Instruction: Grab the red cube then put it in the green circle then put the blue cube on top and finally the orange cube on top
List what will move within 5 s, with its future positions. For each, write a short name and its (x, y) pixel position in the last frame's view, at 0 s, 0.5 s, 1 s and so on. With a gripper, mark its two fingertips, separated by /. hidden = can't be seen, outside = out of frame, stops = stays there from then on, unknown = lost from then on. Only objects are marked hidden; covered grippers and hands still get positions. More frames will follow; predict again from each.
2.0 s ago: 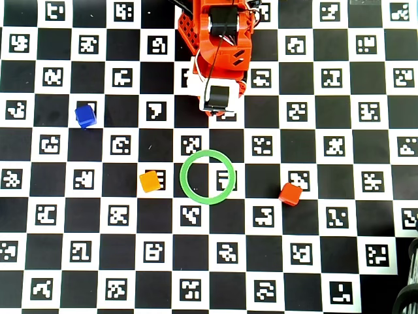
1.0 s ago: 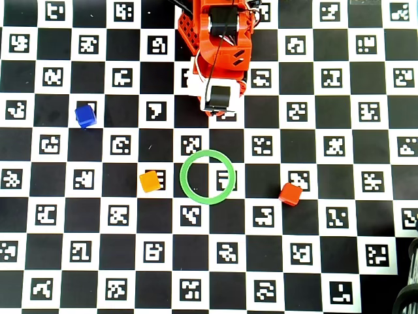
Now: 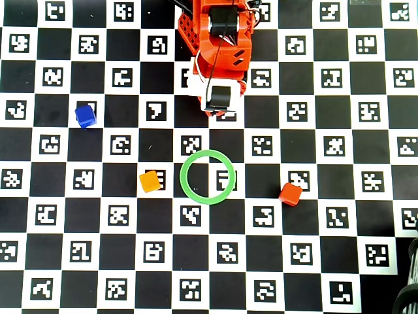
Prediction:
red robot gripper: (215, 114)/(211, 113) (236, 103)/(231, 100) (282, 138)/(276, 119) (299, 192)/(294, 155) (299, 215)/(295, 176) (292, 221)/(291, 182) (288, 220)/(291, 185) (281, 221)/(294, 185) (275, 225)/(290, 185) (270, 221)/(280, 187) (264, 215)/(269, 189)

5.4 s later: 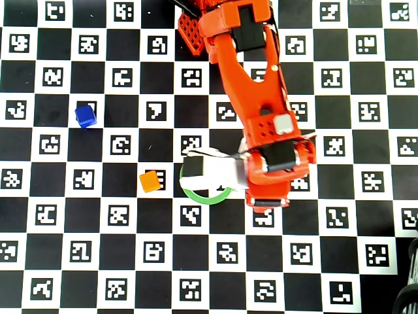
red robot gripper: (260, 211)/(260, 191) (219, 198)/(221, 177) (211, 190)/(212, 169) (205, 190)/(206, 170) (208, 187)/(209, 167) (210, 185)/(210, 165) (210, 198)/(210, 165) (199, 204)/(202, 164) (145, 186)/(148, 143) (89, 159)/(91, 117) (76, 148)/(76, 108)

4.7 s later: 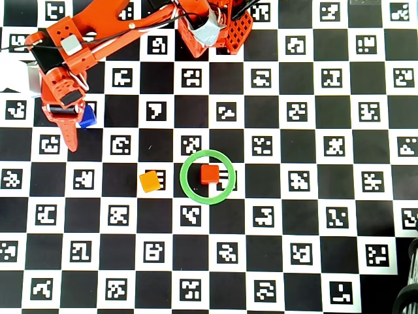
red robot gripper: (73, 150)/(76, 109) (77, 147)/(76, 107) (84, 152)/(80, 109) (89, 153)/(82, 110) (93, 149)/(82, 109) (95, 133)/(85, 113) (93, 144)/(87, 124) (154, 175)/(154, 155) (195, 187)/(198, 167) (209, 186)/(211, 165) (211, 185)/(212, 164)

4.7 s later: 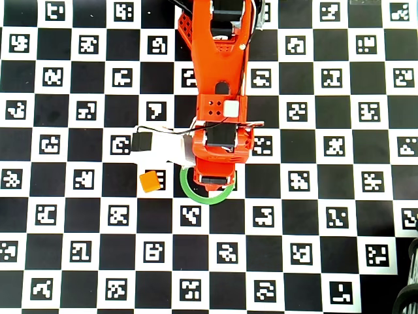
red robot gripper: (211, 186)/(212, 164) (211, 185)/(212, 163) (212, 184)/(212, 163) (212, 203)/(212, 163) (200, 209)/(204, 162) (168, 216)/(174, 167) (150, 221)/(154, 172) (147, 223)/(150, 174) (155, 225)/(149, 174) (155, 205)/(148, 175) (153, 192)/(148, 171)

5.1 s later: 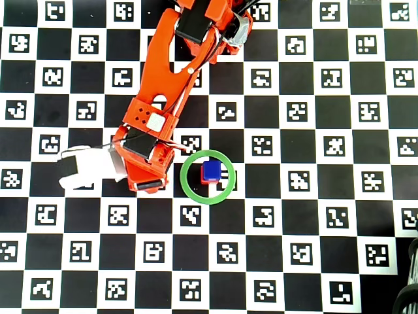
red robot gripper: (152, 190)/(148, 169) (169, 190)/(171, 169) (192, 190)/(196, 169) (210, 186)/(212, 164) (210, 183)/(212, 162) (211, 198)/(212, 160) (213, 195)/(211, 152) (212, 156)/(204, 133) (209, 130)/(200, 122) (211, 121)/(205, 120) (215, 117)/(209, 117)

